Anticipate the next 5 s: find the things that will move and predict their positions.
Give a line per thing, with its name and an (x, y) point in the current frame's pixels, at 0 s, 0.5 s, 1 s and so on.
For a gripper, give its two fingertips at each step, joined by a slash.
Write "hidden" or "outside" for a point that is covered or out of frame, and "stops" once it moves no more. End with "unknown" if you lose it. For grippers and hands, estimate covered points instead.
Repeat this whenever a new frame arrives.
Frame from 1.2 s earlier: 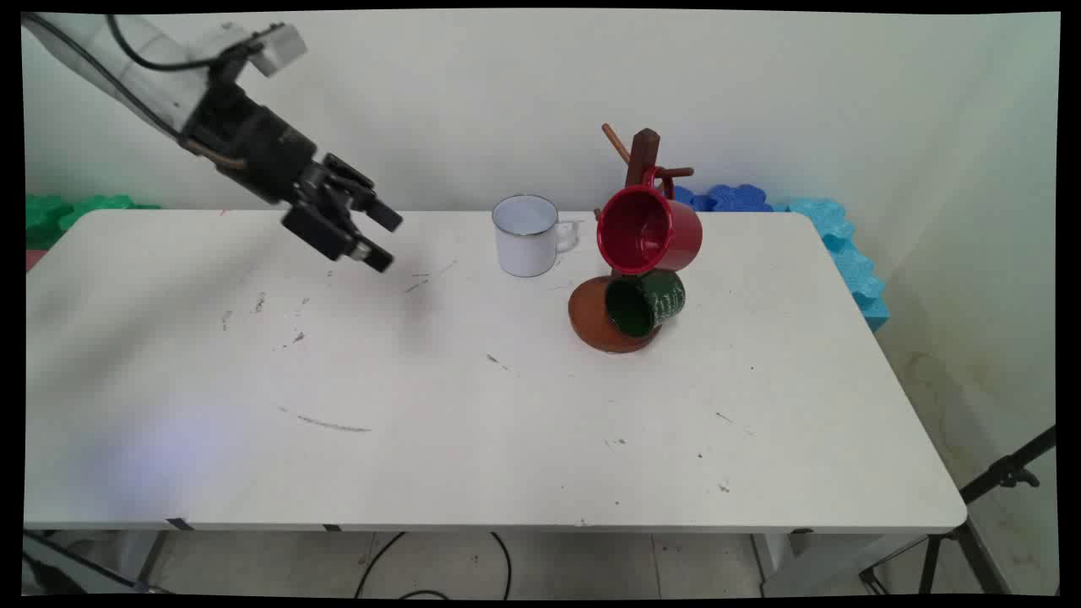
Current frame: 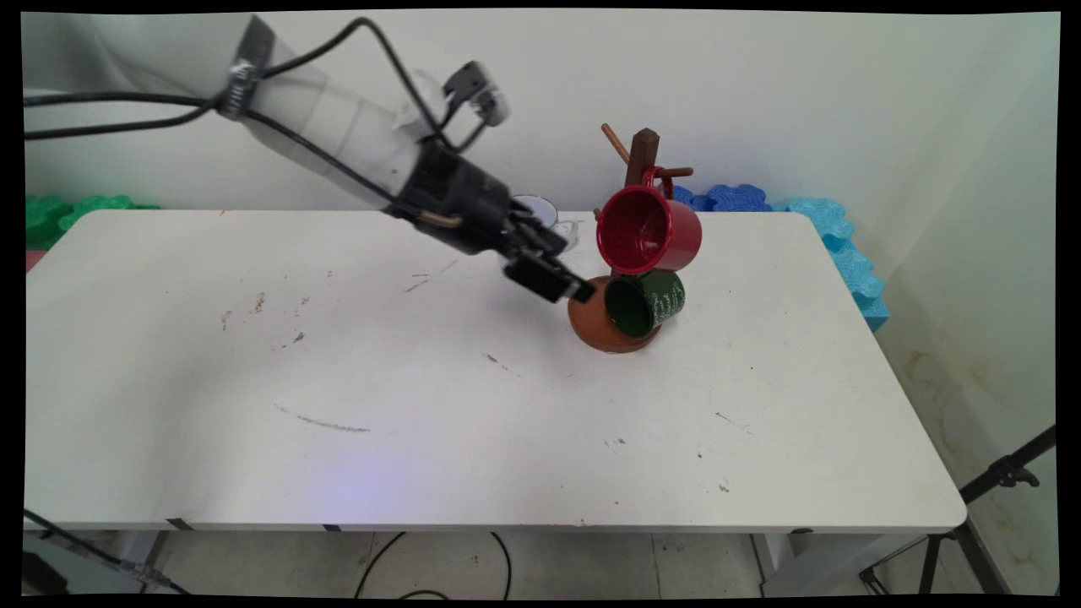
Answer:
red mug: (650, 226) (650, 226) (650, 226) (650, 226) (660, 226) (678, 226) (700, 228) (689, 227) (674, 225) (587, 227) (488, 229)
robot gripper: (588, 296)/(583, 257) (637, 291)/(623, 250) (665, 289)/(645, 245) (678, 286)/(655, 240) (676, 269)/(663, 249) (688, 265)/(681, 255) (713, 268)/(705, 256) (704, 268)/(696, 256) (689, 267)/(683, 255) (596, 270)/(591, 259) (490, 275)/(487, 264)

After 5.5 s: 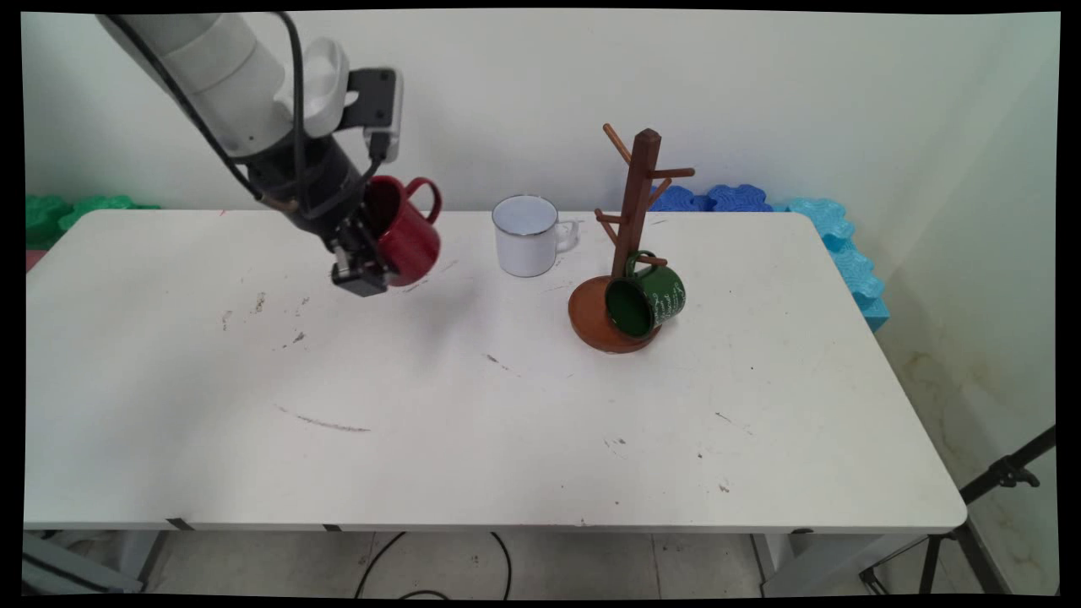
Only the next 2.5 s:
red mug: (395, 231) (411, 259) (428, 286) (447, 303) (463, 308) (474, 310)
robot gripper: (392, 279)/(390, 269) (403, 298)/(403, 288) (414, 318)/(416, 308) (432, 329)/(434, 319) (446, 332)/(448, 322) (450, 342)/(460, 314)

